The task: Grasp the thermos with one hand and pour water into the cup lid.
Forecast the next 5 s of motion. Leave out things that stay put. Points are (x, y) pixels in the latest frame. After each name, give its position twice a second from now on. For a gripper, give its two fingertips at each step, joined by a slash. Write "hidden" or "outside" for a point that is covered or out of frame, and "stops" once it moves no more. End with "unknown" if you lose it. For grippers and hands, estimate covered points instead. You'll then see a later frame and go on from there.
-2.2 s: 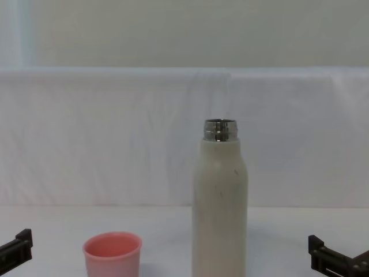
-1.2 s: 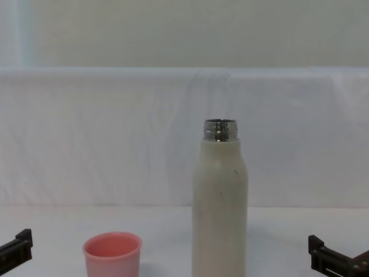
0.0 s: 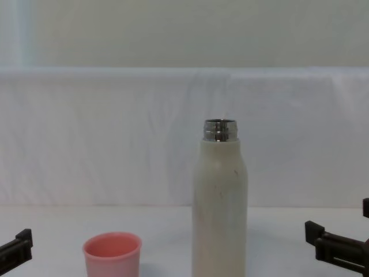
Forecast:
robot's right gripper: (307, 224)/(363, 206) (278, 228)/(328, 210) (249, 229)/(297, 215) (235, 227)/(282, 215) (217, 223)/(264, 210) (207, 218)/(254, 206) (201, 216)/(248, 205) (199, 216)/(245, 206) (194, 216)/(239, 206) (190, 212)/(235, 203) (187, 208)/(232, 200)

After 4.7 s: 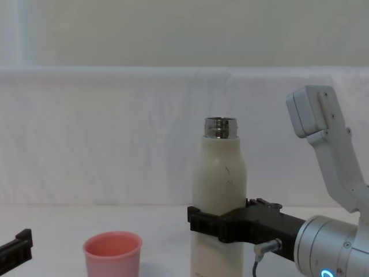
cream thermos bottle: (219, 213) (217, 213) (215, 213) (215, 213) (215, 213) (215, 212) (220, 208) (230, 200) (246, 201) (242, 206) (229, 213)
robot's right gripper: (189, 209)/(233, 201) (186, 208)/(231, 201) (182, 207)/(227, 201) (181, 208)/(226, 202) (182, 209)/(226, 203) (183, 208)/(225, 203) (184, 209)/(227, 203) (196, 195)/(240, 185) (213, 202)/(256, 178) (212, 219)/(251, 184) (202, 235)/(235, 192)

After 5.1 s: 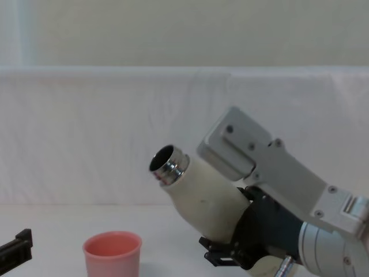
cream thermos bottle: (226, 215) (219, 221) (218, 224) (216, 224) (216, 225) (217, 223) (213, 221) (206, 219) (209, 217) stops
robot's right gripper: (201, 238)/(233, 194) (198, 244)/(225, 197) (200, 246)/(223, 196) (199, 245)/(220, 194) (199, 246)/(217, 196) (201, 245)/(217, 194) (197, 241)/(211, 191) (190, 240)/(201, 190) (194, 238)/(204, 187) (198, 237)/(207, 186) (198, 237)/(206, 186)

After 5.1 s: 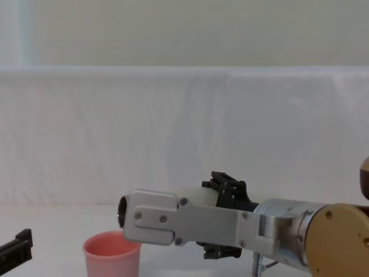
cream thermos bottle: (210, 215) (209, 212) (210, 208) (210, 207) (208, 206) (207, 205) (207, 204) (208, 205) (210, 201) (213, 197) (216, 192)
robot's right gripper: (198, 237)/(205, 185) (197, 234)/(203, 182) (199, 230)/(204, 178) (199, 228)/(204, 177) (198, 227)/(202, 176) (198, 227)/(201, 176) (197, 226)/(200, 175) (198, 226)/(200, 175) (199, 227)/(201, 176) (198, 227)/(202, 176) (200, 213)/(213, 163)

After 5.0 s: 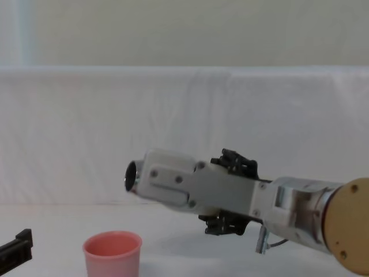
cream thermos bottle: (216, 192) (244, 171) (272, 165) (276, 172) (250, 172) (224, 182) (217, 192) (211, 202) (208, 209) (207, 212) (207, 214)
robot's right gripper: (200, 213)/(213, 163) (219, 184)/(247, 138) (247, 176)/(289, 143) (245, 175)/(291, 159) (215, 169)/(259, 162) (188, 176)/(231, 172) (179, 186)/(222, 182) (176, 203)/(219, 197) (176, 205)/(219, 198) (174, 210)/(218, 204) (174, 214)/(217, 207)

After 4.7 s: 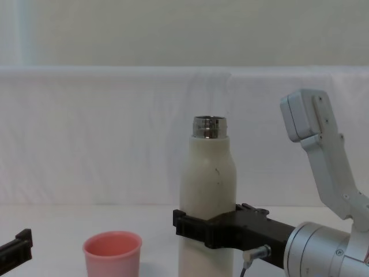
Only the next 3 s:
robot's right gripper: (174, 212)/(217, 205) (174, 214)/(217, 207) (173, 214)/(218, 207) (173, 213)/(218, 206) (183, 208)/(229, 201) (208, 214)/(256, 207) (267, 241)/(315, 235)

